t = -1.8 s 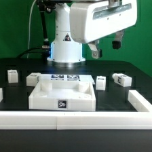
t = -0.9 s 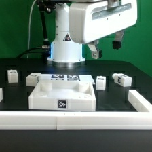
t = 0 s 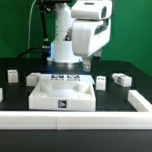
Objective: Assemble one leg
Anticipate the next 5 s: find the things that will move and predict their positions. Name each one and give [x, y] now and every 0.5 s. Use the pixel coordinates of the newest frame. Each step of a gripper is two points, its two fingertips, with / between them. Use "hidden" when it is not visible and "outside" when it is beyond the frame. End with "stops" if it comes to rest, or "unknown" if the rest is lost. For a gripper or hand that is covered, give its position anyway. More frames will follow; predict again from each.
white square tabletop: [63, 95] [63, 95] [63, 95] [63, 95] [63, 95] [63, 95] [62, 96] [62, 96] [64, 97] [80, 99] [96, 101]
gripper: [90, 69]/[97, 63] [81, 69]/[90, 62] [85, 74]/[85, 69] [83, 75]/[84, 69] [73, 80]/[72, 75] [68, 91]/[69, 85] [69, 90]/[70, 86] [69, 88]/[69, 88] [69, 88]/[69, 88] [84, 92]/[84, 91] [101, 95]/[100, 94]

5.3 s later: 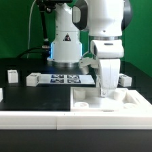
gripper: [103, 95]/[103, 95] [104, 98]/[101, 92] [105, 99]/[101, 91] [108, 78]/[107, 73] [105, 79]/[108, 74] [108, 77]/[123, 74] [116, 77]/[134, 74] [123, 78]/[140, 75] [123, 78]/[140, 75] [124, 77]/[141, 75] [120, 78]/[137, 76]

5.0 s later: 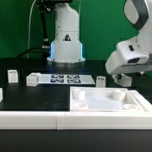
white table leg with tags: [123, 80] [123, 80] [123, 80] [123, 80] [125, 69] [125, 59] [125, 57] [121, 58] [121, 59] [123, 62] [126, 65]
gripper: [120, 78]/[137, 76] [118, 82]/[135, 80] [119, 82]/[133, 80] [122, 81]/[130, 81] [124, 72]/[131, 71] [124, 55]/[132, 53] [122, 58]/[131, 57] [120, 53]/[129, 52] [116, 52]/[126, 52] [118, 55]/[128, 54] [124, 57]/[135, 56]

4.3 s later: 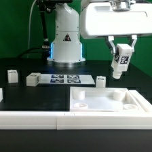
white table leg with tags: [122, 60] [125, 64] [127, 67] [130, 70] [130, 77] [130, 84] [132, 85] [132, 89] [133, 91] stops
gripper: [118, 54]/[128, 54] [118, 56]/[129, 55] [127, 61]/[138, 60] [124, 64]/[136, 63] [126, 70]/[138, 69] [125, 77]/[137, 77] [127, 78]/[139, 78] [127, 83]/[139, 81] [129, 84]/[141, 83] [121, 86]/[147, 83] [120, 83]/[146, 80]

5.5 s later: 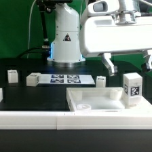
white square tabletop: [104, 103] [104, 103] [104, 103] [105, 103] [106, 102] [107, 103] stops
gripper: [117, 74]/[144, 71] [120, 79]/[147, 74] [122, 81]/[149, 76] [130, 80]/[142, 78] [130, 80]/[143, 78] [128, 80]/[142, 79] [130, 79]/[142, 80] [128, 79]/[146, 81] [121, 79]/[151, 80] [124, 81]/outside [125, 83]/[151, 79]

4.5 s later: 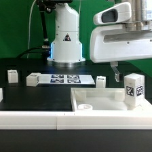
gripper: [124, 81]/outside [125, 83]/[151, 79] [131, 82]/[146, 80] [131, 82]/[144, 80] [129, 81]/[143, 81] [130, 81]/[141, 83] [129, 80]/[144, 84] [123, 81]/[150, 83] [120, 82]/[151, 81] [120, 82]/[149, 79] [126, 82]/[144, 80]

